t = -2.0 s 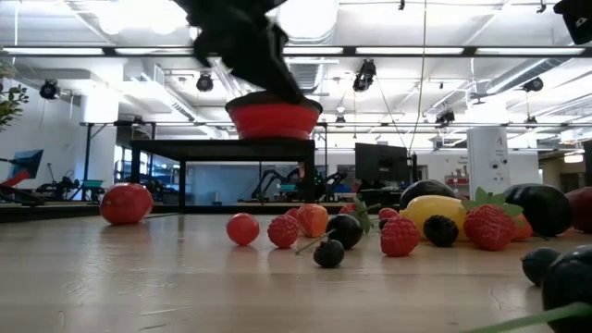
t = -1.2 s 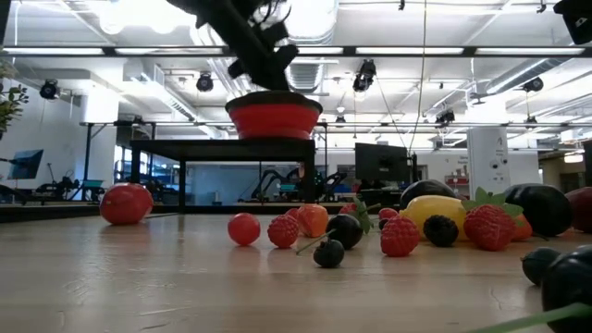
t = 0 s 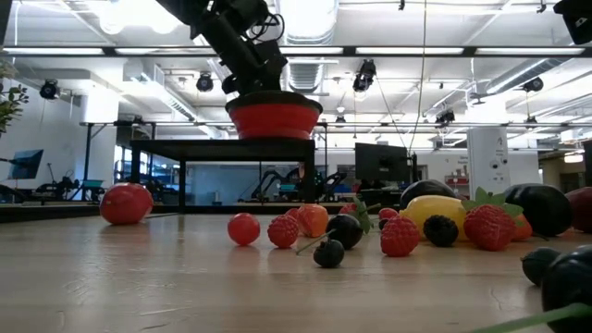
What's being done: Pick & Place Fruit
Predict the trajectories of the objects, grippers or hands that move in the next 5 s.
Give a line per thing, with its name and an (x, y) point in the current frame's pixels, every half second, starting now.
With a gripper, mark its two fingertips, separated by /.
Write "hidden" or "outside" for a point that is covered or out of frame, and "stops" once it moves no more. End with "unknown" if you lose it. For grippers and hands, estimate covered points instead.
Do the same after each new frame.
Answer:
small smooth red fruit: (243, 228) (243, 228) (243, 228) (243, 228) (243, 228) (243, 228) (239, 229) (235, 229) (241, 217) (254, 197) (314, 187)
red raspberry: (283, 231) (283, 231) (283, 231) (283, 231) (283, 231) (283, 231) (283, 231) (283, 231) (287, 231) (294, 231) (300, 232)
robot's left gripper: (271, 97)/(283, 93) (300, 63)/(308, 56) (321, 24)/(321, 12) (312, 32)/(297, 20) (296, 63)/(268, 53) (264, 126)/(227, 130) (273, 183)/(230, 197) (276, 211)/(233, 226) (264, 217)/(239, 226) (281, 194)/(260, 200) (314, 34)/(312, 34)

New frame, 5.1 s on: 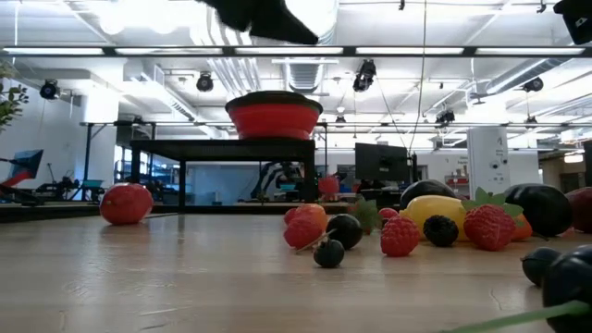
small smooth red fruit: (328, 185) (326, 203) (348, 210) stops
small pinkish-red berry: (295, 219) (295, 219) (295, 219) (295, 219) (293, 219) (290, 218) (291, 218) (305, 202) (319, 185) hidden hidden
robot's left gripper: (311, 17)/(312, 16) (303, 33)/(303, 33) (315, 73)/(316, 75) (316, 137)/(321, 140) (308, 176)/(314, 181) (302, 206)/(308, 212) (301, 209)/(308, 214) (304, 206)/(310, 210) (341, 140)/(350, 138) (333, 31)/(340, 24) (280, 72)/(287, 70)

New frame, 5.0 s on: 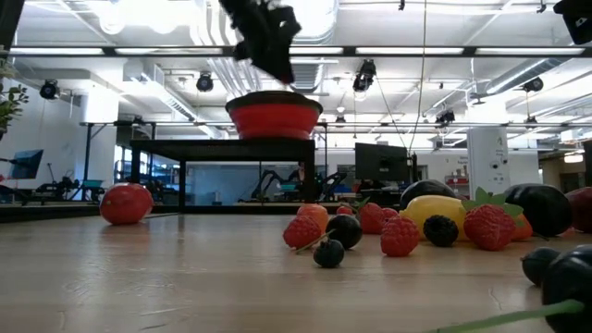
red raspberry: (302, 232) (302, 232) (302, 232) (302, 232) (302, 232) (302, 232) (302, 232) (302, 232) (302, 232) (293, 231) (285, 159)
robot's left gripper: (280, 72)/(287, 70) (260, 103)/(268, 103) (268, 81)/(279, 77) (299, 41)/(303, 29) (314, 9)/outside (326, 46)/(309, 36) (316, 90)/(288, 86) (318, 163)/(284, 170) (334, 207)/(298, 222) (330, 225)/(306, 234) (305, 149)/(291, 147)

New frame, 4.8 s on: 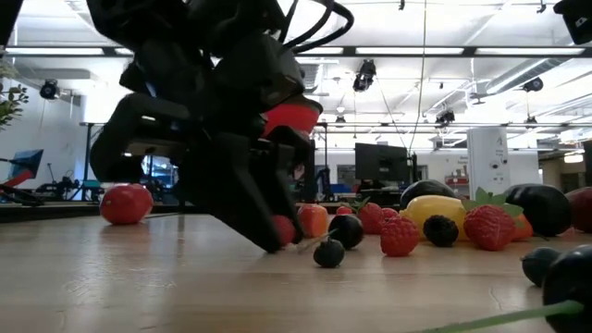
red raspberry: (279, 230) (293, 53) (280, 29) hidden hidden hidden hidden hidden hidden hidden hidden
dark cherry with stem: (346, 231) (345, 231) (354, 232) stops
robot's left gripper: (311, 211)/(295, 214) (307, 28)/(303, 20) (274, 32)/(279, 31) (260, 79)/(267, 79) (263, 87)/(274, 87) (278, 46)/(291, 45) (253, 1)/(268, 3) (244, 5)/outside (186, 27)/outside (69, 132)/outside (30, 163)/outside

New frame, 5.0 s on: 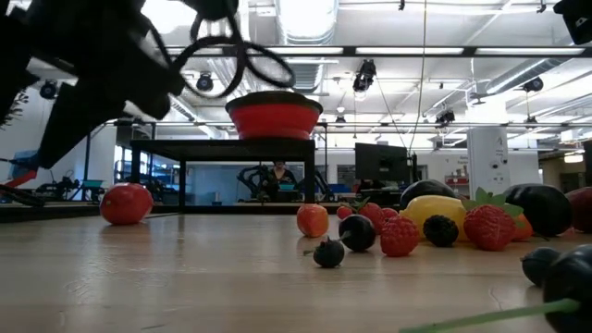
robot's left gripper: (30, 163)/outside outside outside outside (4, 189)/outside outside outside outside outside outside outside

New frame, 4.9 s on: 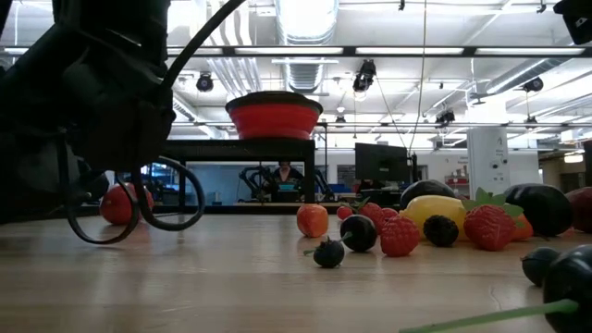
robot's left gripper: outside outside outside outside outside (41, 229)/outside outside outside outside outside outside

